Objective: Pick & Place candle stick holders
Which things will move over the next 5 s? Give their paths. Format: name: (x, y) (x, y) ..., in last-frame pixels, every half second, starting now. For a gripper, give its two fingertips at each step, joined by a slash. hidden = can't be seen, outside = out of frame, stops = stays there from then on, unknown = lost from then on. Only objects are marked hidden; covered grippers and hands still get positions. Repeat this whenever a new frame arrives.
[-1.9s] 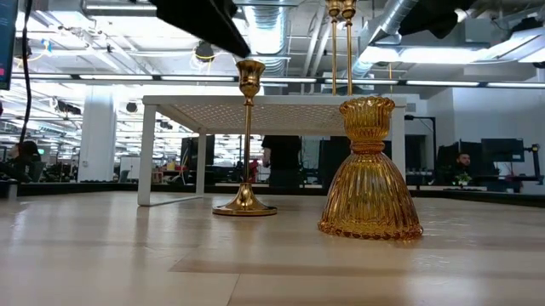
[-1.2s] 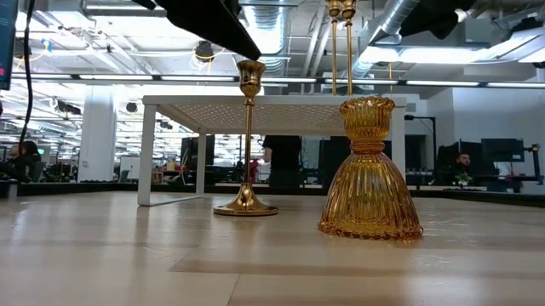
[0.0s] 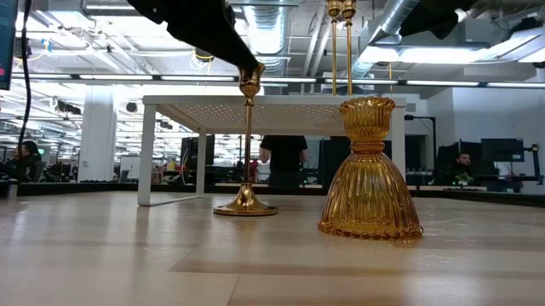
short brass candlestick holder: (247, 139) (248, 135) (263, 96) (289, 33) (296, 32) (298, 46) (300, 60) (299, 65) stops
left gripper: (251, 72)/(257, 67) (251, 60)/(257, 54) outside outside outside outside (296, 22)/(304, 19) (296, 25)/(303, 22) (295, 30)/(301, 26) (299, 27)/(306, 23) (300, 27)/(307, 25)

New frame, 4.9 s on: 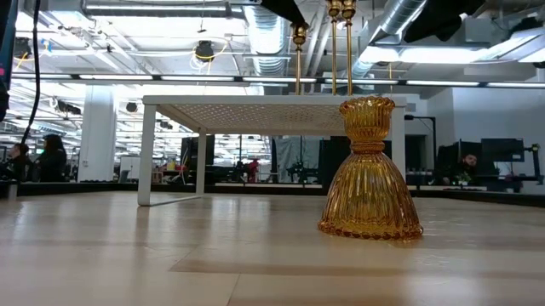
left gripper: (300, 27)/(307, 25) outside outside outside (286, 42)/(291, 38) (290, 76)/(295, 72) (295, 75)/(299, 71) (300, 72)/(304, 67) (301, 54)/(305, 50) (295, 24)/(301, 18) outside
right gripper: (408, 43)/(404, 38) (408, 43)/(405, 39) (409, 43)/(405, 39) (409, 43)/(405, 39) (409, 43)/(405, 39) (409, 43)/(405, 39) (409, 43)/(405, 39) (409, 43)/(405, 39) (409, 39)/(406, 35) (410, 20)/(407, 16) outside

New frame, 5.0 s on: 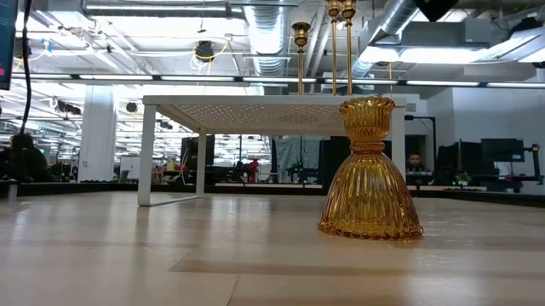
amber glass candlestick holder: (370, 168) (370, 168) (370, 168) (375, 169) (381, 170) (386, 170) (385, 170) (384, 170) (387, 169) (370, 169) (339, 168)
right gripper: outside (399, 12)/(391, 3) (378, 105)/(359, 100) (381, 107)/(365, 101) (384, 109)/(371, 102) (385, 112)/(375, 103) (383, 114)/(370, 105) (381, 116)/(365, 108) (381, 77)/(372, 71) (376, 86)/(370, 79) (369, 133)/(362, 125)

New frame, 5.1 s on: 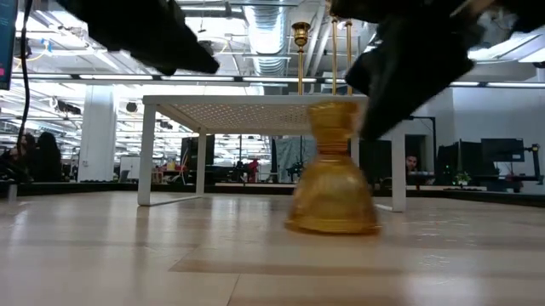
amber glass candlestick holder: (333, 168) (272, 167) (272, 167) (245, 166) (215, 167) stops
left gripper: (213, 73)/(218, 65) (206, 105)/(212, 99) (207, 104)/(214, 96) (209, 103)/(215, 95) (209, 103)/(215, 95) (205, 94)/(212, 86) (202, 85)/(208, 77) (200, 78)/(206, 69) (201, 77)/(208, 68) stops
right gripper: (368, 143)/(360, 134) (290, 98)/(284, 90) (321, 106)/(313, 99) (269, 144)/(262, 136) (270, 128)/(262, 119) (309, 95)/(302, 86) (348, 62)/(341, 53) (379, 36)/(373, 27) outside outside outside

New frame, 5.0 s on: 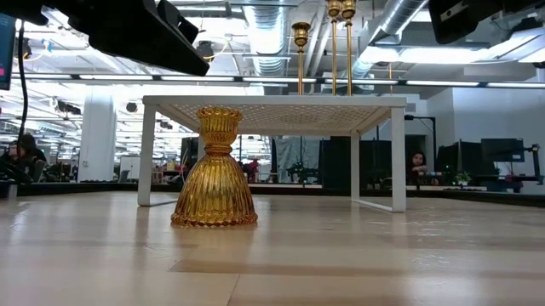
amber glass candlestick holder: (215, 167) (215, 167) (215, 167) (215, 167) (215, 167) (215, 167) (225, 167) (236, 167) stops
left gripper: (204, 76)/(209, 66) (204, 76)/(209, 66) (228, 50)/(228, 55) (215, 69)/(212, 78) (200, 79)/(196, 90) (202, 62)/(197, 79) (214, 79)/(206, 98) (227, 96)/(216, 116) (235, 105)/(225, 126) (241, 107)/(231, 128) (244, 104)/(235, 121)

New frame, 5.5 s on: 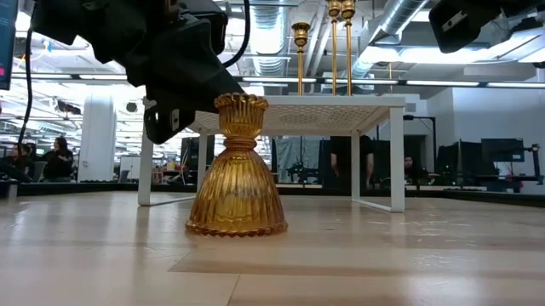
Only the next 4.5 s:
amber glass candlestick holder: (238, 165) (232, 165) (226, 166) (222, 166) (222, 166) (230, 166) (248, 166) (263, 166) stops
left gripper: (247, 100)/(238, 114) (217, 121)/(215, 125) (187, 141)/(191, 137) (169, 150)/(176, 141) (169, 142)/(175, 134) (183, 143)/(186, 135) (219, 158)/(216, 149) (252, 167)/(245, 160) (273, 159)/(272, 161) (294, 150)/(299, 161)

